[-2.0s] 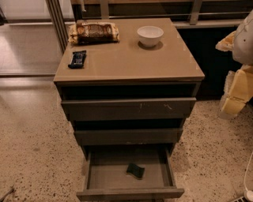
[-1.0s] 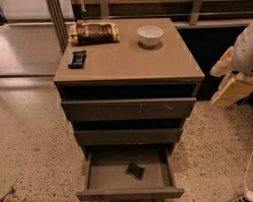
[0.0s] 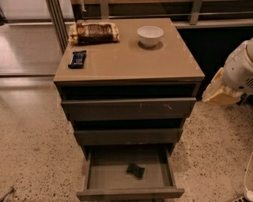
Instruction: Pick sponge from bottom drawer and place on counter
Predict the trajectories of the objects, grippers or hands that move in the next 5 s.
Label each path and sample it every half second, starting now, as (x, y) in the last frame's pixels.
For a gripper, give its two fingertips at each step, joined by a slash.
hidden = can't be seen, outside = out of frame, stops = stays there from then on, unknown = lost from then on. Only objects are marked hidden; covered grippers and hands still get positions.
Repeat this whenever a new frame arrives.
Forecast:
robot gripper with yellow fingers: (203, 101)/(203, 97) (190, 125)/(189, 122) (177, 150)/(176, 146) (166, 155)/(166, 152) (161, 158)/(161, 155) (159, 161)/(159, 158) (152, 156)/(153, 153) (146, 151)/(147, 149) (146, 153)/(147, 151) (144, 157)/(145, 155) (142, 163)/(142, 160)

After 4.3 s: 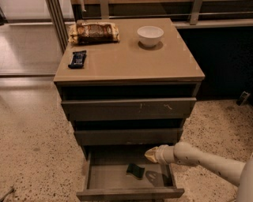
robot gripper with yellow fingers: (145, 155)/(146, 153) (142, 161)/(143, 158) (140, 166)/(141, 164) (137, 172)/(139, 166) (135, 177)/(141, 162) (133, 181)/(142, 159) (131, 182)/(140, 160) (129, 184)/(138, 160) (129, 181)/(136, 162) (130, 178)/(134, 164) (130, 178)/(134, 165)

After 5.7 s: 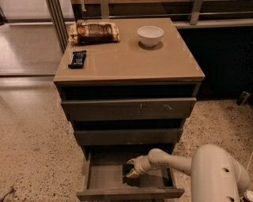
green and yellow sponge: (131, 170) (130, 167) (129, 164) (127, 161) (126, 156) (127, 155) (129, 150) (130, 140) (129, 130) (129, 121) (130, 110)
robot gripper with yellow fingers: (127, 176)/(128, 163) (126, 173)/(126, 159) (125, 170)/(124, 155) (123, 166)/(123, 151) (121, 161)/(122, 146) (121, 161)/(122, 145) (123, 156)/(125, 140) (122, 144)/(126, 128) (120, 135)/(126, 118) (119, 125)/(125, 108) (118, 114)/(127, 98)

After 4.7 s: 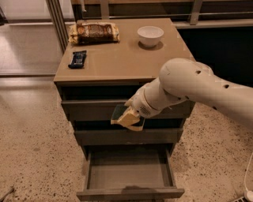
green and yellow sponge: (128, 118) (130, 107) (132, 95) (151, 83) (170, 71) (167, 71) (161, 70) (154, 68) (148, 67) (145, 67) (143, 67)
robot gripper with yellow fingers: (118, 122)/(125, 105) (119, 110)/(127, 94) (119, 99)/(129, 83) (137, 86)/(148, 71) (154, 72)/(166, 60) (152, 72)/(164, 59) (147, 71)/(159, 58) (141, 68)/(152, 57) (136, 67)/(147, 57) (133, 67)/(143, 58) (132, 67)/(142, 57)

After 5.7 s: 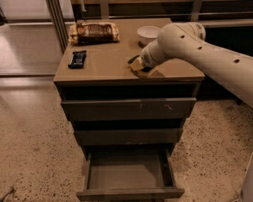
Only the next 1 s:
green and yellow sponge: (143, 66) (140, 66) (137, 66)
robot gripper with yellow fingers: (131, 67)/(141, 57) (123, 66)/(142, 51) (114, 66)/(144, 45)

